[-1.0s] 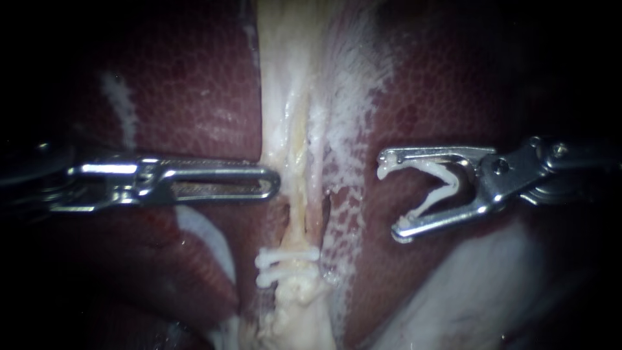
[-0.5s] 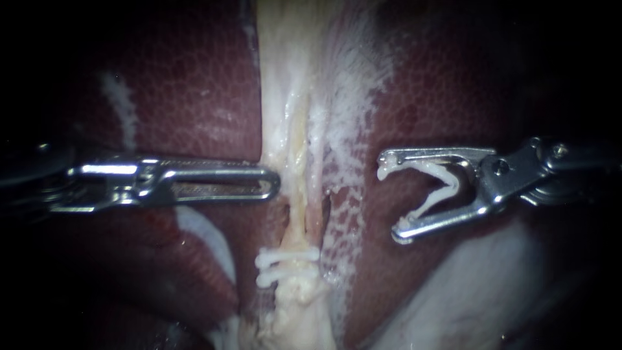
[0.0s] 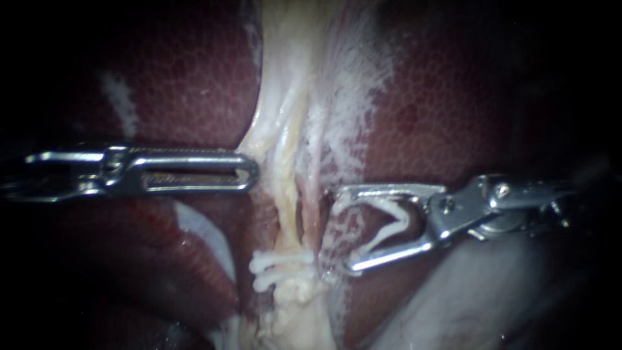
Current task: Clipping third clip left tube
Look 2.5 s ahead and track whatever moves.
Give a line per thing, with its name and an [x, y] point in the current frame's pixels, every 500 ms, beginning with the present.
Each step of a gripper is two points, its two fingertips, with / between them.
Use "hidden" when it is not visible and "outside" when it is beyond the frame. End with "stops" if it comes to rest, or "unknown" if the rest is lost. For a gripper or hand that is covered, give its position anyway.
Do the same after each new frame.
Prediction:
white surgical clip: [375, 223] [328, 238] [302, 242] [266, 255] [265, 226] [257, 217]
pale yellow duct: [281, 182] [271, 183] [265, 183] [260, 183] [264, 176] [260, 175]
closed white clip: [281, 260] [273, 263] [267, 265] [255, 265] [263, 254] [261, 252]
closed white clip: [282, 275] [276, 280] [272, 282] [261, 282] [265, 272] [264, 270]
left gripper: [258, 173]/[253, 170] [243, 180]/[239, 173] [238, 184]/[233, 176] [232, 179]/[227, 173] stops
right gripper: [336, 194]/[347, 268] [294, 210]/[301, 278] [276, 213]/[271, 283] [232, 227]/[243, 299] [231, 199]/[239, 269] [223, 196]/[227, 256]

